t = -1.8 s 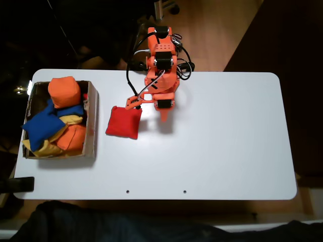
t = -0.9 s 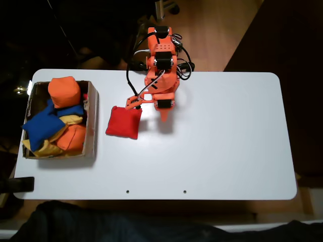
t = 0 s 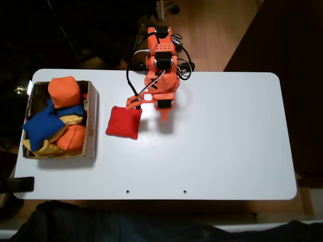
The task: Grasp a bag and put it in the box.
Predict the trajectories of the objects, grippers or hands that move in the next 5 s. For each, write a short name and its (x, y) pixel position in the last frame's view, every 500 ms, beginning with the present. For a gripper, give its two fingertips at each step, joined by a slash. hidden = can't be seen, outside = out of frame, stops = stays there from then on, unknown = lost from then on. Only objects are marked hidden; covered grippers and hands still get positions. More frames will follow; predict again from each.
gripper: (164, 121)/(164, 121) (164, 121)/(164, 121) (164, 121)/(164, 121) (164, 121)/(164, 121) (164, 121)/(164, 121) (163, 124)/(163, 124) (163, 125)/(163, 125) (164, 128)/(164, 128) (161, 132)/(161, 132) (149, 134)/(149, 134) (137, 132)/(137, 132)

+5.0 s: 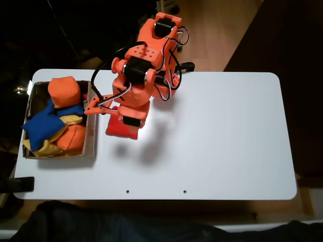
gripper: (136, 132)/(136, 132) (128, 131)/(128, 131) (124, 124)/(124, 124) (120, 120)/(120, 120) (118, 115)/(118, 115) (118, 113)/(118, 113) (122, 110)/(122, 110) (126, 108)/(126, 108) (122, 110)/(122, 110) (117, 110)/(117, 110) (116, 110)/(116, 110)

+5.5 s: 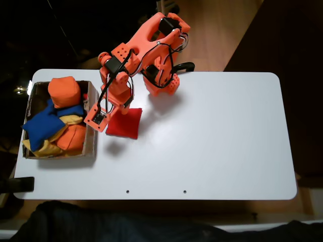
gripper: (119, 110)/(123, 113) (120, 107)/(131, 114) (115, 106)/(131, 115) (112, 108)/(129, 117) (112, 109)/(129, 118) (113, 110)/(131, 119) (113, 111)/(131, 120) (114, 111)/(137, 124) (109, 111)/(133, 127) (107, 113)/(132, 130) (114, 114)/(138, 130)

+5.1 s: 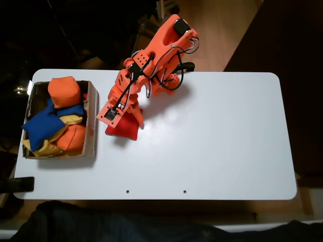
red bean bag: (124, 123) (124, 123) (124, 123) (124, 123) (122, 123) (120, 123) (118, 124) (117, 123) stops
gripper: (114, 114)/(139, 130) (113, 112)/(137, 128) (114, 113)/(137, 129) (113, 115)/(136, 131) (113, 116)/(134, 130) (113, 117)/(131, 130) (113, 119)/(127, 130) (113, 120)/(125, 129) (113, 120)/(123, 128) (112, 121)/(117, 125) (113, 124)/(117, 128)

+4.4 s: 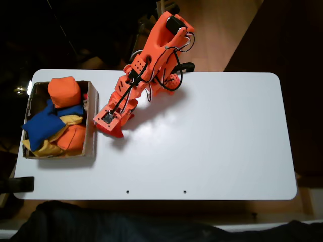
red bean bag: (115, 123) (115, 123) (116, 126) (121, 125) (125, 124) (123, 120) (122, 116) (114, 112) (102, 107) (86, 103) (68, 101)
gripper: (112, 121)/(117, 125) (113, 123)/(117, 127) (115, 126)/(118, 129) (120, 126)/(124, 129) (124, 125)/(128, 128) (123, 121)/(127, 125) (122, 116)/(126, 120) (117, 112)/(121, 116) (103, 107)/(106, 111) (86, 102)/(88, 107) (68, 100)/(68, 105)

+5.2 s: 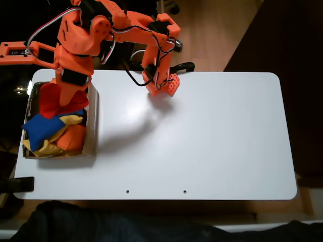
red bean bag: (61, 100) (50, 98) (45, 98) (35, 97) (31, 96) (30, 98) (25, 100) (26, 99) (35, 98) (38, 98) (39, 99)
gripper: (62, 99)/(62, 104) (51, 97)/(50, 102) (48, 96)/(46, 101) (38, 95)/(36, 100) (31, 94)/(27, 99) (31, 96)/(28, 101) (22, 97)/(19, 102) (28, 96)/(26, 101) (33, 93)/(31, 97) (45, 95)/(44, 99) (47, 97)/(45, 101)

